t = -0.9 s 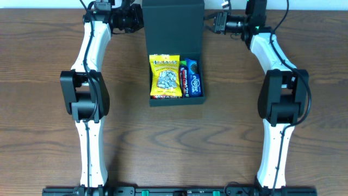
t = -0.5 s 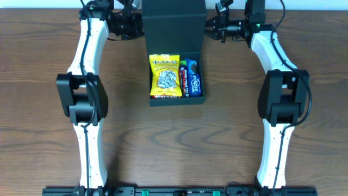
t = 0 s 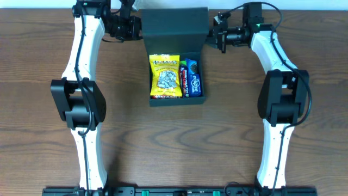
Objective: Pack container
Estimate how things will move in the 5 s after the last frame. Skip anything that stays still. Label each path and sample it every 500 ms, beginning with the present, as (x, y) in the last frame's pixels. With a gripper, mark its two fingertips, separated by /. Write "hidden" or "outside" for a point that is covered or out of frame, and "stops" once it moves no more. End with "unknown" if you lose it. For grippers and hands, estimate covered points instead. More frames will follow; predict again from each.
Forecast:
dark green box with hinged lid: (176, 56) (176, 74) (177, 79) stops
left gripper: (146, 38)/(146, 35) (144, 42)/(143, 40) (135, 47)/(134, 44) (125, 60)/(125, 56) (120, 140)/(122, 129) (127, 158)/(132, 145) (126, 153)/(130, 140) (117, 146)/(114, 126) (117, 146)/(111, 122) (120, 148)/(115, 123) (121, 148)/(116, 123)
right gripper: (204, 42)/(206, 37) (213, 45)/(214, 43) (235, 50)/(235, 47) (244, 84)/(243, 75) (241, 146)/(235, 132) (230, 159)/(222, 143) (227, 158)/(219, 143) (227, 158)/(219, 143) (227, 158)/(219, 143) (227, 158)/(219, 143) (230, 159)/(223, 140)

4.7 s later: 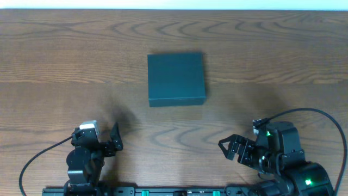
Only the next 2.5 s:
right gripper: (227, 158)/(219, 143) (232, 160)/(225, 139) (232, 166)/(225, 140) (227, 173)/(218, 149) stops

